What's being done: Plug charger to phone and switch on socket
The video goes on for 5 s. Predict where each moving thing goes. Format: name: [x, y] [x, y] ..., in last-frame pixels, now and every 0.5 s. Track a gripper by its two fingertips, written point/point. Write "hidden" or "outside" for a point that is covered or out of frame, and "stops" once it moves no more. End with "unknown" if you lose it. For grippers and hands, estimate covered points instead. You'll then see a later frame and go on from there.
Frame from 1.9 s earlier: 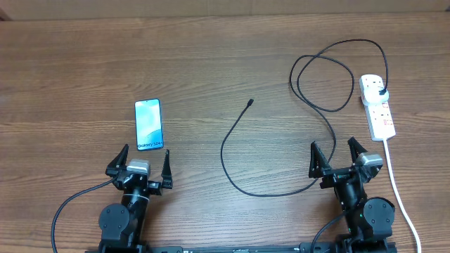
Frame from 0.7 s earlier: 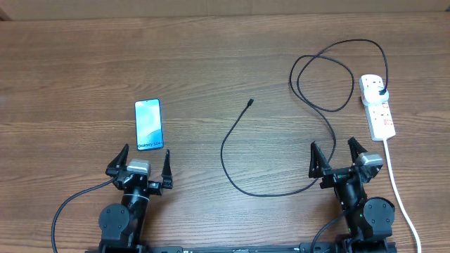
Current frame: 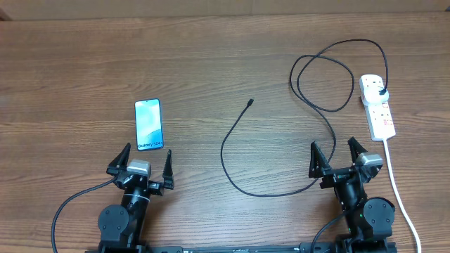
robot's left gripper: [130, 145]/[168, 151] [129, 143]/[168, 149] [130, 134]/[169, 141] [140, 111]/[177, 120] [157, 104]/[190, 115] [152, 99]/[186, 102] [145, 87]/[182, 89] [149, 97]/[185, 97] [151, 105]/[185, 104] [142, 107]/[175, 103] [143, 111]/[175, 108]

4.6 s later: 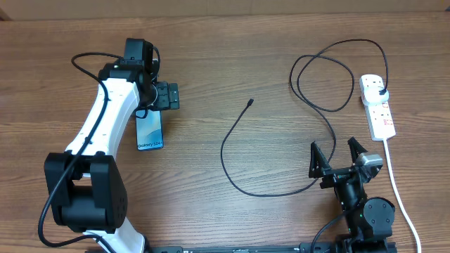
robot's left gripper: [141, 107]/[174, 103] [143, 111]/[175, 108] [145, 116]/[177, 113] [145, 116]/[177, 112] [145, 116]/[177, 112] [145, 116]/[177, 112] [138, 116]/[170, 111] [138, 116]/[169, 111] [138, 119]/[169, 115] [132, 119]/[162, 115] [132, 117]/[163, 114]

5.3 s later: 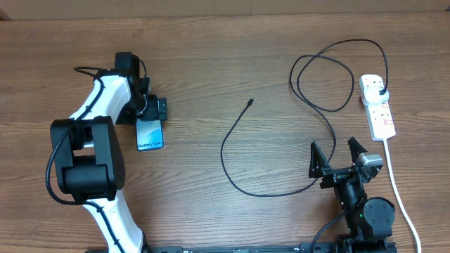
robot's left gripper: [133, 122]/[164, 119] [133, 122]/[164, 119] [133, 123]/[163, 121] [133, 123]/[164, 121] [134, 124]/[163, 122] [134, 124]/[163, 122] [136, 123]/[164, 122] [138, 122]/[167, 121] [142, 122]/[171, 122] stops

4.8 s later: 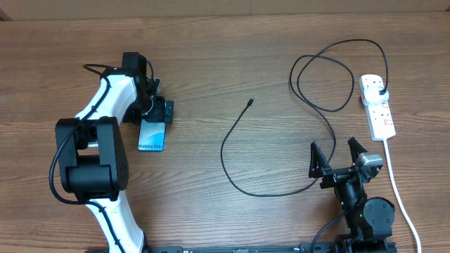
robot's left gripper: [143, 122]/[172, 122] [146, 122]/[175, 122] [148, 121]/[175, 127] [146, 125]/[172, 133] [146, 122]/[171, 129] [146, 121]/[172, 127] [146, 122]/[172, 125] [147, 126]/[173, 126] [146, 127]/[175, 126] [147, 128]/[174, 127] [147, 133]/[174, 128]

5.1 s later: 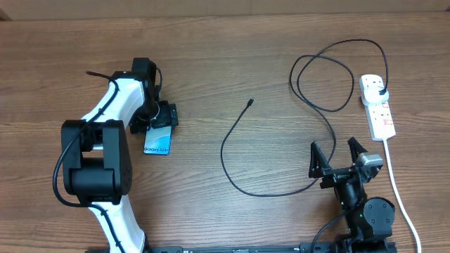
blue-screen Galaxy phone: [158, 129] [160, 130] [160, 130] [160, 130] [160, 130] [159, 129] [160, 123] [168, 110] [185, 107] [192, 105] [193, 102]
robot's left gripper: [147, 133]/[174, 128] [148, 135]/[174, 127] [147, 134]/[175, 128] [146, 133]/[175, 131] [147, 132]/[173, 131] [149, 132]/[172, 131] [150, 124]/[172, 123] [159, 114]/[181, 110] [178, 113]/[197, 102] [186, 111]/[203, 97] [187, 108]/[203, 94]

